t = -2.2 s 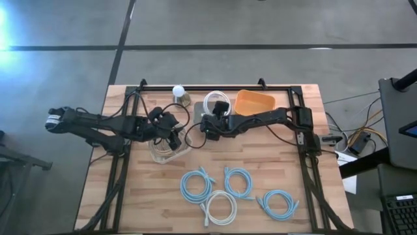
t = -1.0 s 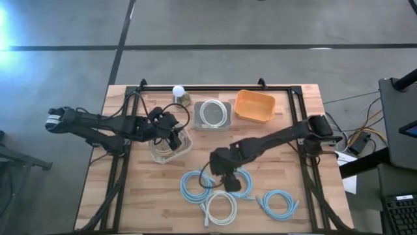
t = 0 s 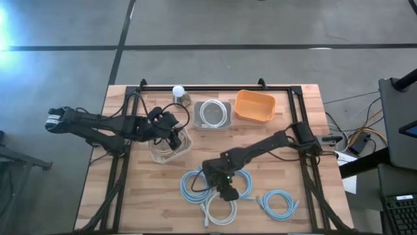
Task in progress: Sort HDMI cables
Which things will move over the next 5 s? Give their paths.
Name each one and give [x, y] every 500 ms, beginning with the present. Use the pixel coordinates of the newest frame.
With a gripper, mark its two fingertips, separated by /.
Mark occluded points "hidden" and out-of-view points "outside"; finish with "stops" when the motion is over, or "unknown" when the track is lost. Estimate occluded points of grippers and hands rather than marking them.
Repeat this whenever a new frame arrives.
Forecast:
white coiled cable: [220, 208] [221, 208] [222, 209] [222, 211] [223, 211] [223, 201] [223, 189] [224, 187] [224, 184] [222, 173] [225, 167]
blue coiled cable: [238, 183] [238, 183] [238, 183] [238, 183] [238, 182] [241, 177] [245, 170] [246, 169] [247, 167] stops
blue coiled cable: [196, 186] [196, 186] [196, 186] [196, 186] [196, 186] [195, 181] [194, 174] [193, 173] [193, 172] [192, 169] [201, 166]
robot's right gripper: [220, 198]/[218, 193] [219, 193]/[219, 193] [221, 196]/[221, 195] [222, 197]/[219, 193] [221, 196]/[220, 195] [219, 183]/[219, 183] [222, 175]/[221, 173] [224, 179]/[222, 175] [221, 174]/[220, 170] [220, 163]/[220, 162] [222, 139]/[222, 138]

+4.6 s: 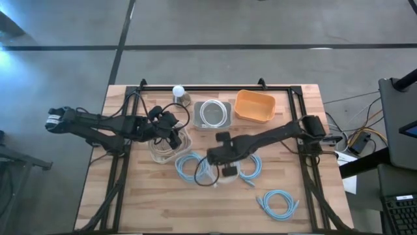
white coiled cable: [222, 168] [226, 166] [239, 166] [244, 149] [228, 125] [217, 115] [212, 113] stops
blue coiled cable: [248, 166] [248, 166] [248, 166] [246, 164] [237, 157] stops
blue coiled cable: [192, 167] [203, 165] [211, 171] [213, 175] stops
robot's right gripper: [220, 154]/[220, 154] [223, 137]/[223, 137] [235, 157]/[235, 156] [250, 149]/[250, 149] [228, 117]/[228, 116] [213, 100]/[213, 99] [214, 105]/[215, 104] [218, 107]/[219, 103] [230, 144]/[230, 139] [237, 151]/[238, 144] [238, 148]/[239, 146]

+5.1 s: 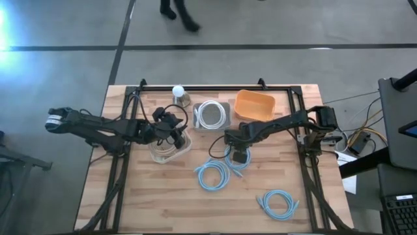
blue coiled cable: [237, 157] [246, 137] [254, 117] [263, 97] [263, 95] [261, 100] [256, 106] stops
robot's right gripper: [238, 147]/[238, 147] [246, 127]/[246, 127] [259, 96]/[259, 96] [264, 93]/[264, 93] [263, 88]/[263, 88] [262, 97]/[262, 96] [257, 97]/[260, 95] [232, 135]/[234, 132] [221, 153]/[222, 148] [210, 167]/[211, 161] [212, 166]/[212, 162]

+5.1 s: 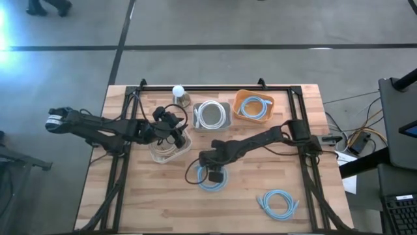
blue coiled cable: [212, 175] [227, 156] [236, 139] [245, 122] [255, 104] stops
blue coiled cable: [278, 205] [278, 205] [278, 205] [278, 205] [278, 205] [278, 205] [278, 205] [278, 205] [278, 205] [276, 203] [265, 196]
robot's right gripper: [212, 165]/[212, 162] [229, 142]/[229, 141] [255, 108]/[256, 107] [265, 97]/[267, 96] [261, 100]/[264, 99] [259, 100]/[263, 97] [244, 110]/[248, 107] [245, 140]/[247, 135] [269, 182]/[270, 177] [279, 198]/[280, 193] [279, 193]/[280, 188]

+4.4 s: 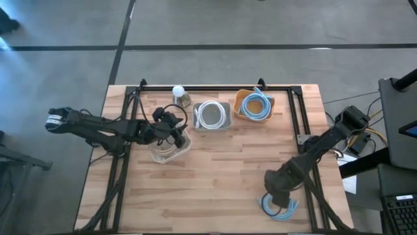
blue coiled cable: [278, 205] [267, 197] [257, 190] [241, 160] [243, 119] [258, 101] [256, 103] stops
robot's left gripper: [183, 119]/[187, 124] [183, 119]/[187, 124] [183, 119]/[187, 124] [183, 119]/[187, 124] [183, 119]/[187, 124] [183, 119]/[187, 124] [183, 119]/[187, 124] [182, 116]/[186, 122] [175, 113]/[180, 118] [166, 110]/[171, 117] [166, 115]/[170, 121]
robot's right gripper: [281, 195]/[282, 191] [280, 193]/[281, 189] [267, 187]/[267, 187] [241, 150]/[241, 150] [249, 111]/[250, 111] [265, 97]/[266, 96] [261, 99]/[263, 97] [258, 96]/[262, 93] [262, 105]/[266, 101] [257, 120]/[258, 117] [258, 130]/[258, 126]

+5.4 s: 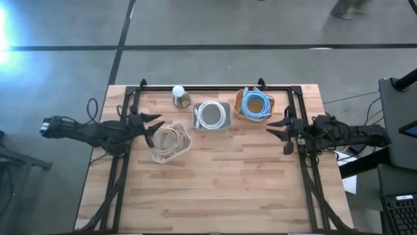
robot's left gripper: [161, 114]/[164, 121] [156, 114]/[159, 120] [153, 114]/[156, 121] [155, 117]/[157, 123] [159, 122]/[161, 128] stops
robot's right gripper: [266, 129]/[266, 125] [274, 129]/[274, 125] [272, 134]/[272, 131] [270, 138]/[270, 134] [266, 140]/[266, 137] stops

